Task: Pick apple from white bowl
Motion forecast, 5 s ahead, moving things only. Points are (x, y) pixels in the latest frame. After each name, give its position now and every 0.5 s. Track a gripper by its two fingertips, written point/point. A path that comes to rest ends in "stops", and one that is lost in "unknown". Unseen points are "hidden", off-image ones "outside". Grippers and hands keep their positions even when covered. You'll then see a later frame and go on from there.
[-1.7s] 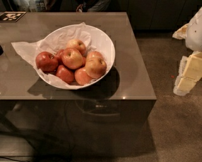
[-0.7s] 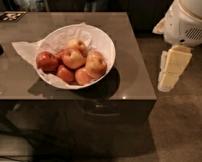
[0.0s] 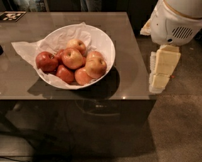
robot gripper with yellow fingers: (155, 91)/(142, 34) (138, 88)/(124, 32) (126, 87)/(112, 33) (117, 87)/(103, 34) (108, 86)/(98, 38) (101, 85)/(96, 41) (102, 85)/(98, 42) (102, 84)/(100, 43) (102, 83)/(100, 41) (99, 85)/(97, 46) (96, 85)/(95, 47)

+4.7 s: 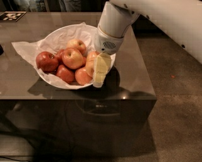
robot gripper with yellow fingers: (98, 86)/(96, 48) (96, 85)/(94, 47) (94, 83)/(92, 45) (94, 83)/(92, 45) (95, 86)/(94, 47) (97, 89)/(96, 49) (97, 87)/(97, 53) (96, 79)/(96, 59) (97, 77)/(96, 61) (97, 76)/(97, 59) (98, 75)/(97, 57)

